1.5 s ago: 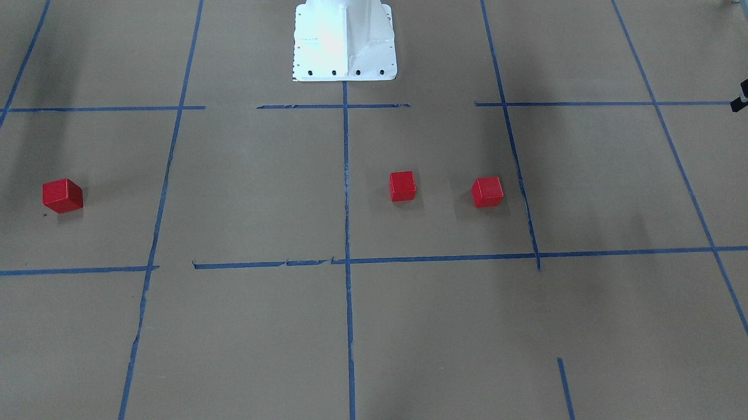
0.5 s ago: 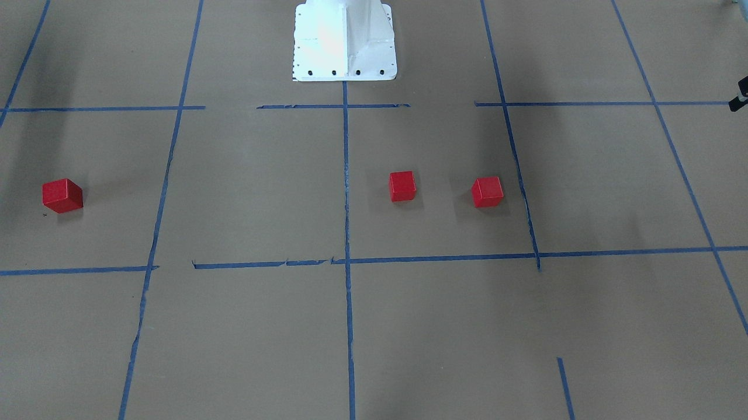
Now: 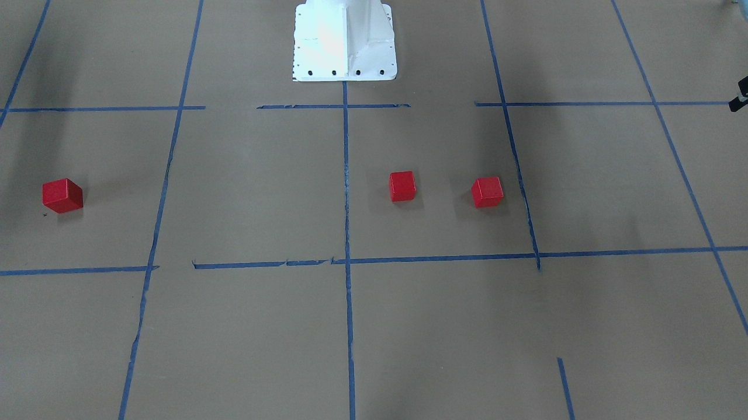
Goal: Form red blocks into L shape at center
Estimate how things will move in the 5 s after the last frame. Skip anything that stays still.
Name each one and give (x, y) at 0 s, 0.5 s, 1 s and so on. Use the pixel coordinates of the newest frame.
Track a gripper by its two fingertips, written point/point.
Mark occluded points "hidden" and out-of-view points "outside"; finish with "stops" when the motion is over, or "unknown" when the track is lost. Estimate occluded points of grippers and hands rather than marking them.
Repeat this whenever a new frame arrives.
red block: (62, 195) (62, 195) (62, 195) (62, 195) (62, 195) (62, 195) (63, 196) (82, 193) (137, 185) (198, 176) (262, 166)
robot's right gripper: outside outside (18, 144)/outside (56, 166)/(10, 178) (72, 179)/(27, 191) (76, 183)/(31, 195) (82, 188)/(38, 199) (85, 193)/(43, 203) (124, 190)/(98, 196) (260, 166)/(236, 172) (343, 155)/(319, 157)

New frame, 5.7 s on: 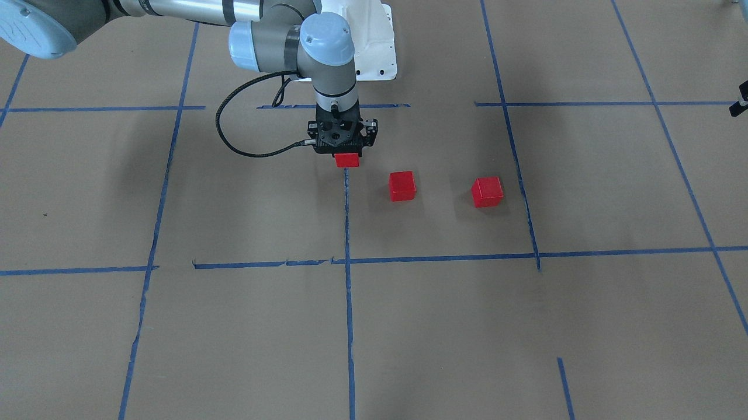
robot's left gripper: outside/(734, 111) outside/(734, 110) outside/(734, 111) outside/(734, 111) outside/(734, 111) outside/(734, 111) (743, 130)/(703, 121) (628, 149)/(591, 136) (483, 151)/(445, 140) (429, 161)/(391, 156) (422, 167)/(383, 168)
robot's right gripper: (363, 161)/(340, 162) (362, 163)/(339, 163) (359, 164)/(337, 164) (361, 165)/(338, 165) (367, 164)/(331, 164) (372, 158)/(332, 159) (338, 132)/(294, 133) (282, 116)/(237, 117) (237, 115)/(191, 118) (197, 117)/(150, 118) (192, 117)/(145, 118)

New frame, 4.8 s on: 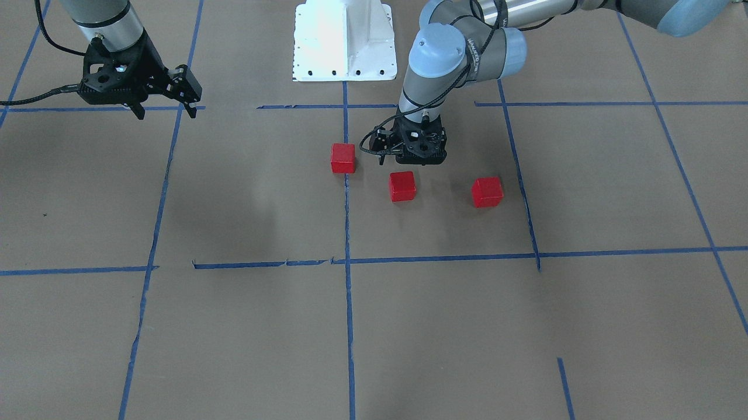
red block: (402, 186) (402, 186) (402, 186) (402, 186) (382, 185) (363, 184) (348, 182) (344, 178) stops
robot's left gripper: (421, 164)/(382, 164) (419, 173)/(381, 174) (413, 183)/(379, 184) (417, 192)/(385, 194) (411, 193)/(385, 195) (382, 190)/(358, 191) (359, 189)/(334, 190) (354, 184)/(330, 185) stops

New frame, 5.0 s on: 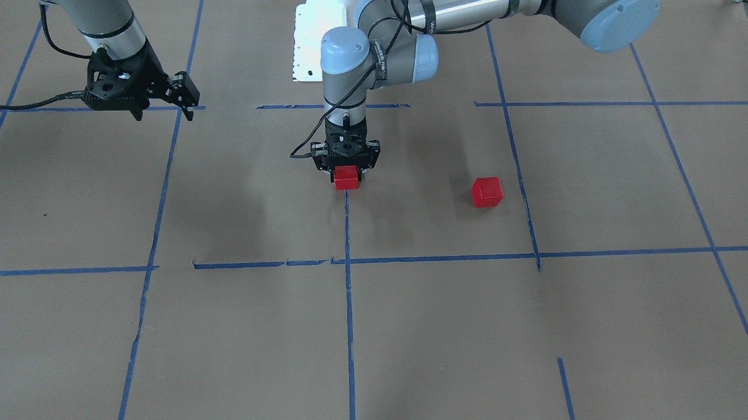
red block: (487, 191) (487, 191) (487, 191) (487, 191) (487, 191) (487, 191) (487, 191) (487, 191) (487, 192) (487, 192) (473, 186)
robot's left gripper: (358, 182)/(333, 183) (357, 177)/(325, 178) (373, 165)/(330, 163) (458, 188)/(415, 188) (515, 198)/(474, 204) (518, 201)/(480, 211) (519, 201)/(481, 210) (514, 196)/(476, 203) (506, 197)/(475, 201) (503, 196)/(476, 200) (495, 194)/(473, 197)

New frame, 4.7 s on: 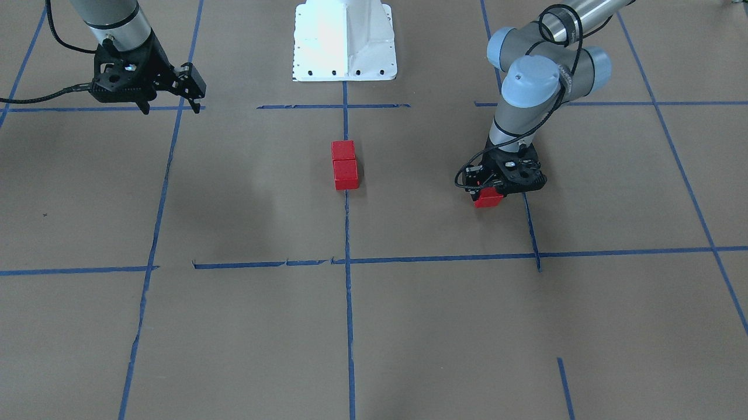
red block: (487, 192) (466, 183) (441, 172) (413, 161) (386, 149) (381, 157) (376, 164) (372, 170) stops
robot's left gripper: (502, 196)/(475, 199) (487, 189)/(465, 193) (438, 161)/(419, 171) (414, 141)/(403, 156) (394, 143)/(388, 160) (386, 153)/(383, 171) (381, 160)/(379, 178) (376, 164)/(374, 182) stops

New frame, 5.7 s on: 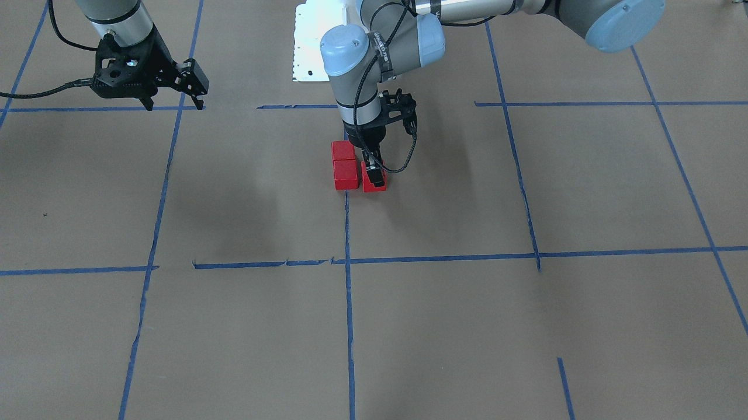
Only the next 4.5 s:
robot's left gripper: (377, 170)/(380, 187) (375, 169)/(378, 186) (373, 168)/(376, 185) (372, 158)/(376, 187) (370, 149)/(371, 179) (400, 129)/(389, 158) (472, 117)/(448, 140) (550, 111)/(514, 125) (638, 121)/(594, 125) (737, 139)/(688, 134)
robot's right gripper: (200, 109)/(154, 110) (200, 109)/(154, 110) (200, 109)/(154, 110) (200, 110)/(154, 110) (200, 110)/(154, 110) (188, 106)/(142, 106) (151, 103)/(103, 99) (109, 105)/(59, 100) (50, 107)/outside outside

